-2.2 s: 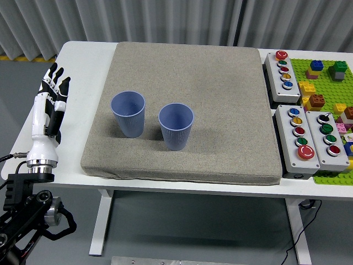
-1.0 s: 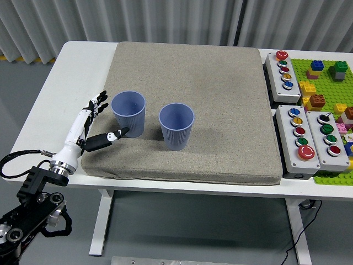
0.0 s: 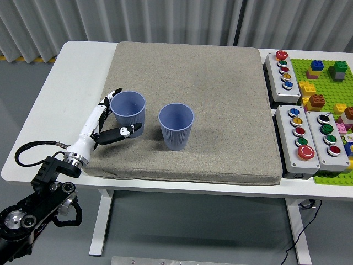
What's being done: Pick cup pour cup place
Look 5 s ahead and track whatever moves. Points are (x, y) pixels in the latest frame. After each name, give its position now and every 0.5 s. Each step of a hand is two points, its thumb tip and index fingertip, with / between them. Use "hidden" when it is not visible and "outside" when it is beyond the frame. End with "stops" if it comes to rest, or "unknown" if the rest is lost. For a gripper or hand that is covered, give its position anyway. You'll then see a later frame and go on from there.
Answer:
blue ribbed plastic cup: (129, 113) (129, 113) (130, 113) (131, 114) (129, 111) (133, 102) (143, 87) (144, 83) (148, 83) (152, 84) (153, 84)
white and black robot hand: (141, 125)/(121, 89) (144, 125)/(125, 91) (146, 124)/(129, 94) (146, 123)/(131, 98) (145, 123)/(130, 97) (146, 116)/(133, 89) (154, 106)/(144, 73) (153, 101)/(151, 66) (154, 100)/(157, 66) (155, 100)/(163, 67) (155, 99)/(164, 67)

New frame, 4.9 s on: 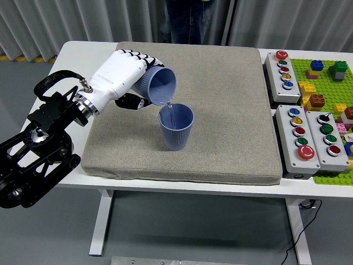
blue ribbed plastic cup: (153, 84) (154, 84) (156, 85) (156, 86) (156, 86) (156, 86) (156, 86) (159, 86) (162, 88) (163, 90) (163, 91)
white and black robot hand: (155, 99)/(164, 67) (157, 99)/(166, 67) (158, 100)/(168, 67) (156, 100)/(168, 68) (157, 100)/(168, 68) (157, 100)/(168, 68) (157, 100)/(169, 69) (159, 100)/(171, 69) (160, 102)/(174, 72) (161, 104)/(175, 74) (161, 105)/(176, 76)

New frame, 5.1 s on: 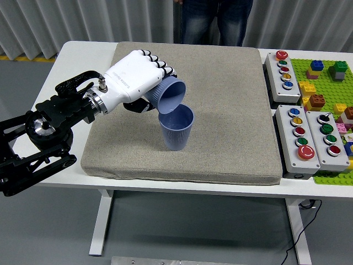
blue ribbed plastic cup: (163, 92) (161, 87) (150, 69) (131, 69) (120, 89) (121, 103) (124, 113) (126, 114) stops
white and black robot hand: (161, 105)/(176, 76) (159, 100)/(174, 71) (157, 89)/(160, 51) (146, 84)/(132, 54) (138, 101)/(119, 76) (138, 114)/(120, 89) (140, 122)/(123, 97) (142, 123)/(125, 98) (142, 122)/(125, 97) (142, 126)/(122, 96) (134, 116)/(112, 85)

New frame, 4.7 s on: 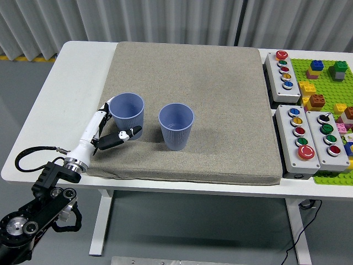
white and black robot hand: (141, 128)/(119, 96) (129, 109)/(108, 77) (80, 68)/(79, 60) (78, 70)/(93, 68) (78, 71)/(93, 68) (78, 72)/(93, 70) (78, 75)/(93, 72) (78, 73)/(93, 71) (77, 71)/(92, 69) stops

